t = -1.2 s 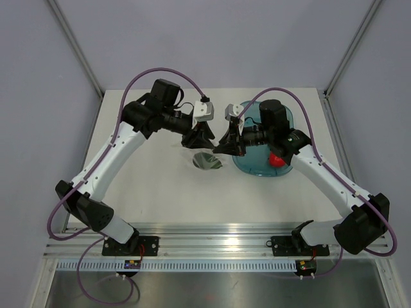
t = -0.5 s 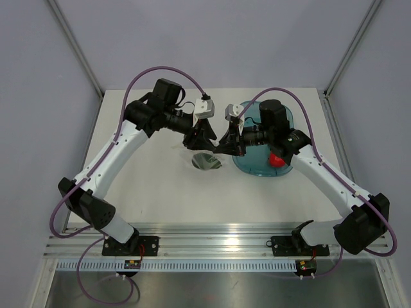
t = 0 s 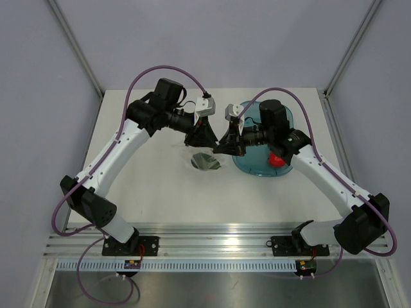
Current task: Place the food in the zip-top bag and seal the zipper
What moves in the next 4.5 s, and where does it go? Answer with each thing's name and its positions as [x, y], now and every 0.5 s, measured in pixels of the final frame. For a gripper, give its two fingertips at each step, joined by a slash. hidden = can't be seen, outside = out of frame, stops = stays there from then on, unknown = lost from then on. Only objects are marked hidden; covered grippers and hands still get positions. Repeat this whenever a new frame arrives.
clear zip-top bag: [202, 158] [200, 158] [200, 158] [198, 158] [198, 158] [200, 158] [209, 154] [213, 148] [210, 142] [188, 153]
grey-green toy fish: [205, 162] [204, 161] [203, 161] [202, 161] [202, 161] [203, 162] [213, 157] [217, 152] [214, 148] [184, 152]
robot's left gripper: [218, 142]/[218, 146] [218, 144]/[218, 144] [218, 145]/[218, 145] [217, 144]/[217, 144] [217, 144]/[217, 144] [217, 143]/[217, 143] [215, 141]/[215, 142] [198, 142]/[198, 142] [185, 139]/[185, 139] [176, 136]/[182, 144]
robot's right gripper: [213, 150]/[213, 149] [214, 149]/[214, 148] [219, 154]/[220, 146] [218, 153]/[220, 146] [214, 149]/[214, 149] [214, 147]/[214, 147] [221, 141]/[221, 141] [230, 128]/[230, 128] [225, 126]/[225, 126] [210, 121]/[224, 110]

